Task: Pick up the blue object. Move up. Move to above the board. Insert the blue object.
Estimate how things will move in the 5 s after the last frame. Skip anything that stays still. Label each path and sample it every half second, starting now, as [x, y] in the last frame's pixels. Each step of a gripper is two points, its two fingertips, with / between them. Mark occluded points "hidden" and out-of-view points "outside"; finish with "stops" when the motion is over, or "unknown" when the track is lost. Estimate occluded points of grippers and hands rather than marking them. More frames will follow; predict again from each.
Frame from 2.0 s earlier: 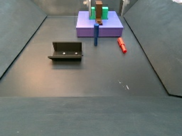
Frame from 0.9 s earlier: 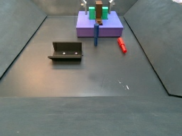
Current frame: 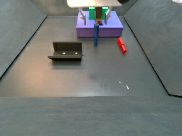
blue cylindrical peg: [96, 35] [96, 35] [96, 35] [96, 35] [98, 34] [99, 34] [99, 32] [99, 25] hidden hidden hidden
gripper: [85, 24]/[104, 24] [87, 29]/[106, 29] [88, 32]/[107, 31] [89, 33]/[107, 32] [93, 33]/[101, 32] [94, 33]/[102, 32] [94, 31]/[102, 31] [94, 24]/[102, 23] outside outside outside

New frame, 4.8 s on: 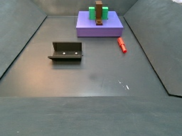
gripper: outside outside outside outside outside outside outside [93, 0]/[99, 0] [94, 3]/[100, 2] [94, 5]/[100, 5] [93, 6]/[99, 5]

